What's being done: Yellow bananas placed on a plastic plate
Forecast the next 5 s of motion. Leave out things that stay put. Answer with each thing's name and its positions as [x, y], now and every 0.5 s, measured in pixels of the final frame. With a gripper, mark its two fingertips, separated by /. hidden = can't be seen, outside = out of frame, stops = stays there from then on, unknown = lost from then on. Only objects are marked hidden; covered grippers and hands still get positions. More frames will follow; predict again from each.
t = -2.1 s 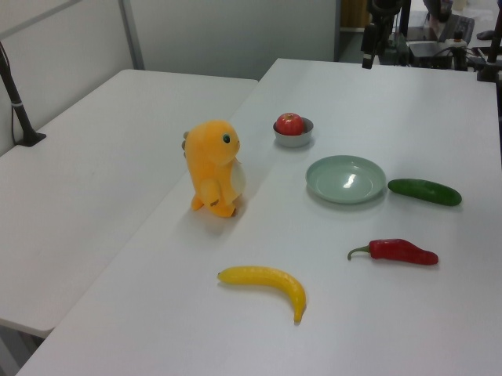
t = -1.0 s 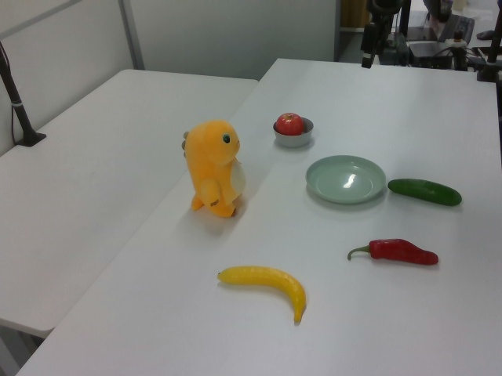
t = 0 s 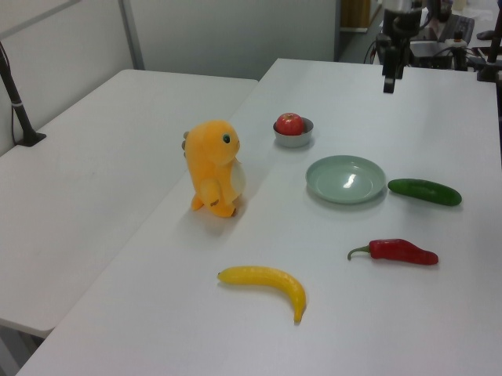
yellow banana: [271, 281] [271, 281] [271, 281] [271, 281] [271, 281] [271, 281] [271, 281] [271, 281] [271, 281] [270, 280] [267, 271]
gripper: [397, 81]/[388, 94] [377, 114]/[364, 127] [351, 162]/[331, 179] [332, 221]/[307, 242] [320, 230]/[294, 250] [311, 254]/[286, 277] [312, 262]/[288, 286] [303, 261]/[278, 284] [296, 273]/[274, 296] [284, 280]/[276, 289] [279, 272]/[271, 280]

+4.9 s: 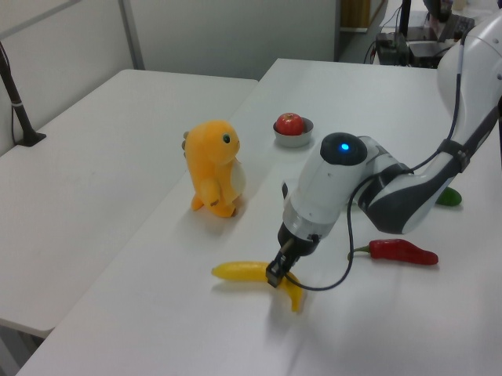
yellow banana: [267, 275] [269, 233] [291, 195] [333, 161] [347, 159] [341, 162] [343, 177] stops
gripper: [281, 275]/[273, 284] [281, 234]/[274, 242] [303, 191]/[298, 200] [350, 154]/[347, 163] [363, 151]/[360, 159] [354, 157]/[350, 166] [355, 147]/[347, 168] [359, 117]/[347, 140] [390, 44]/[376, 58] [401, 25]/[388, 37] [388, 37]/[377, 51]

